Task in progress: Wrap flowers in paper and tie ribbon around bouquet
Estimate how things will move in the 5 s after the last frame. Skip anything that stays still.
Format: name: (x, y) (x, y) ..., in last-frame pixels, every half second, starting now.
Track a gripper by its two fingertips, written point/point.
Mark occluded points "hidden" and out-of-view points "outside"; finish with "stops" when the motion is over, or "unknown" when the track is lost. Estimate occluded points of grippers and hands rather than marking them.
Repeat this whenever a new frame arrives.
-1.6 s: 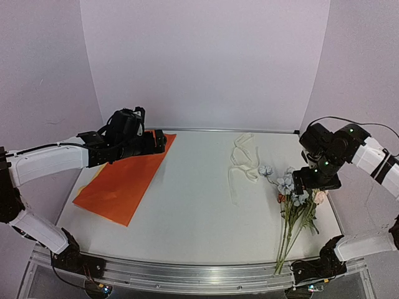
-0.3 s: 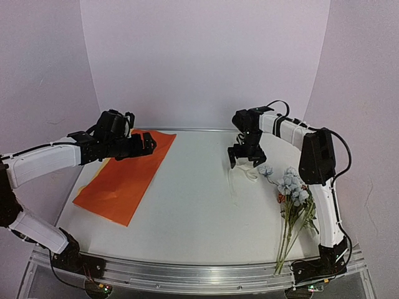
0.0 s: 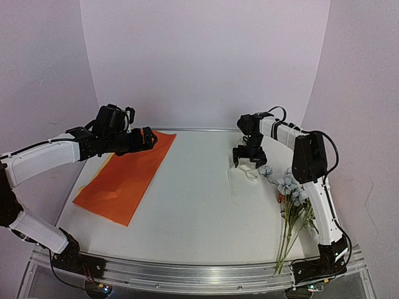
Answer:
cream ribbon: (244, 162) (244, 164) (248, 164) (257, 156) (268, 149) (288, 152) (275, 156) stops
orange and yellow wrapping paper: (125, 177) (125, 177) (125, 177) (125, 177) (125, 177) (125, 177) (125, 177) (125, 177) (125, 177) (127, 177) (134, 177)
left gripper: (153, 147)/(157, 138) (157, 143)/(161, 135) (160, 140)/(165, 133) (161, 141)/(165, 134) (161, 141)/(166, 135) (160, 141)/(164, 136) (157, 148)/(162, 143) (131, 164)/(137, 158) (81, 191)/(100, 169) (73, 201)/(94, 176) (82, 204)/(98, 184)
right gripper: (236, 168)/(257, 168) (240, 169)/(252, 169) (248, 166)/(253, 166) (268, 154)/(272, 155) (287, 143)/(290, 144) (300, 140)/(304, 143) (272, 142)/(280, 149) (272, 141)/(289, 156) (255, 167)/(275, 180) (245, 179)/(266, 191) (243, 181)/(263, 194)

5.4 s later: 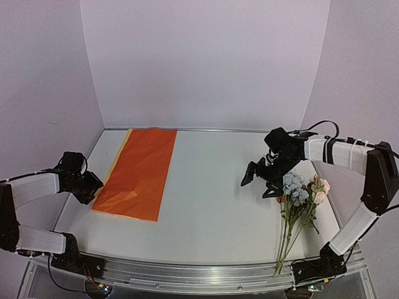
orange and yellow wrapping paper: (138, 176) (138, 176) (137, 172) (143, 172) (164, 182) (179, 193) (176, 199) (167, 200) (166, 197) (170, 190) (179, 189)
left gripper: (87, 204)/(103, 185) (87, 218)/(102, 195) (95, 191)/(100, 182) (127, 166)/(130, 163) (195, 184)/(198, 181) (200, 203)/(203, 200) (194, 210)/(196, 207) (192, 216)/(195, 214) (193, 219)/(197, 217) (195, 221)/(199, 217) (184, 214)/(188, 210)
right gripper: (241, 186)/(262, 197) (240, 190)/(261, 201) (238, 191)/(259, 202) (237, 194)/(259, 204) (237, 193)/(259, 203) (219, 160)/(239, 175) (188, 142)/(207, 160) (188, 139)/(207, 157) (198, 147)/(212, 159) (216, 163)/(223, 164) (233, 183)/(237, 184)

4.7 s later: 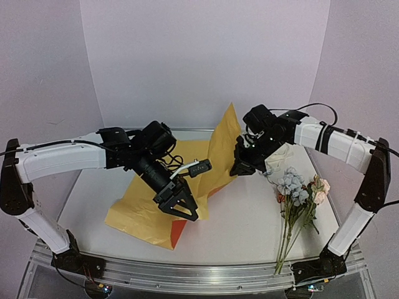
orange and yellow wrapping paper: (174, 187) (183, 191) (190, 194) (187, 190) (184, 189) (183, 189) (183, 190) (183, 193) stops
left gripper: (194, 221)/(198, 217) (175, 208)/(180, 204) (158, 197)/(164, 192) (152, 185)/(157, 181) (148, 175)/(155, 172) (135, 183)/(141, 179) (122, 190)/(128, 186) (116, 192)/(121, 187) (115, 190)/(120, 185) (120, 183)/(128, 176) (126, 175)/(137, 168)
right gripper: (230, 175)/(234, 175) (235, 190)/(240, 192) (238, 204)/(244, 208) (232, 211)/(241, 214) (233, 199)/(244, 202) (232, 197)/(240, 200) (231, 196)/(237, 199) (232, 201)/(241, 204) (245, 190)/(257, 195) (261, 201)/(278, 207) (277, 212)/(299, 219)

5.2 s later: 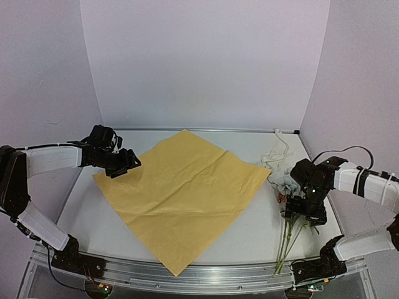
orange and yellow wrapping paper: (180, 194) (180, 194) (179, 194) (176, 195) (176, 195) (182, 195) (191, 195) (188, 194) stops
blue flower stem: (287, 201) (287, 201) (285, 198) (290, 190) (296, 170) (288, 157) (267, 148) (245, 140) (222, 132) (217, 134) (228, 147)
peach rose stem: (310, 209) (308, 209) (299, 204) (303, 195) (310, 175) (304, 162) (284, 154) (260, 147) (236, 141) (230, 145) (240, 157)
rust red flower stem: (283, 216) (283, 216) (282, 213) (288, 207) (295, 192) (290, 181) (269, 172) (245, 164) (221, 156) (215, 159) (227, 173)
left gripper: (128, 173)/(141, 164) (128, 173)/(141, 165) (129, 171)/(142, 164) (135, 174)/(147, 167) (151, 187)/(163, 181) (176, 193)/(187, 189) (181, 194)/(190, 190) (157, 193)/(164, 190) (133, 193)/(139, 189) (120, 194)/(124, 190) (116, 197)/(119, 193)
right gripper: (284, 217)/(308, 224) (281, 227)/(300, 232) (283, 226)/(291, 228) (292, 219)/(298, 222) (303, 205)/(310, 207) (297, 191)/(304, 193) (274, 178)/(281, 180) (249, 170)/(256, 172) (224, 162)/(231, 164) (219, 165)/(225, 168) (230, 180)/(236, 182)

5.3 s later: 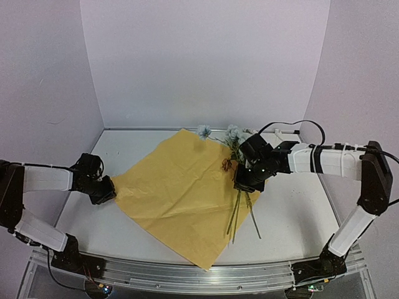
orange and yellow wrapping paper: (189, 191) (201, 195) (214, 198) (215, 199) (214, 201) (213, 202) (213, 202) (214, 200) stops
blue flower stem: (234, 154) (224, 144) (214, 133) (212, 143) (209, 158) (206, 166) (206, 166) (206, 164) (206, 154) stops
peach rose stem: (246, 164) (233, 152) (221, 140) (222, 149) (225, 169) (227, 183) (228, 184) (223, 178) (218, 165) stops
rust red flower stem: (233, 181) (219, 169) (206, 157) (207, 166) (209, 175) (209, 179) (209, 179) (208, 176) (207, 167) stops
left gripper: (113, 198)/(116, 194) (123, 193)/(126, 189) (133, 188)/(136, 184) (133, 190)/(136, 188) (133, 192)/(136, 189) stops
right gripper: (236, 188)/(243, 191) (221, 176)/(228, 179) (206, 164)/(213, 168) (209, 170)/(215, 173) (214, 180)/(226, 184) (215, 194)/(235, 197) (215, 204)/(233, 203) (216, 200)/(224, 200) (212, 187)/(217, 187) (210, 184)/(219, 185) (211, 184)/(221, 186)

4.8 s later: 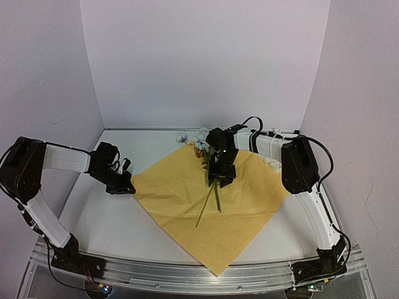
peach rose stem: (219, 166) (219, 166) (219, 166) (219, 167) (219, 166) (219, 162) (219, 159) (220, 155) (222, 149) (221, 146) (223, 154)
right gripper: (210, 186)/(221, 188) (213, 179)/(221, 183) (215, 173)/(222, 176) (216, 171)/(223, 174) (216, 169)/(223, 172) (217, 165)/(223, 169) (218, 162)/(223, 166) (219, 158)/(223, 162) (222, 154)/(226, 157) (220, 152)/(225, 155) (221, 159)/(226, 162)

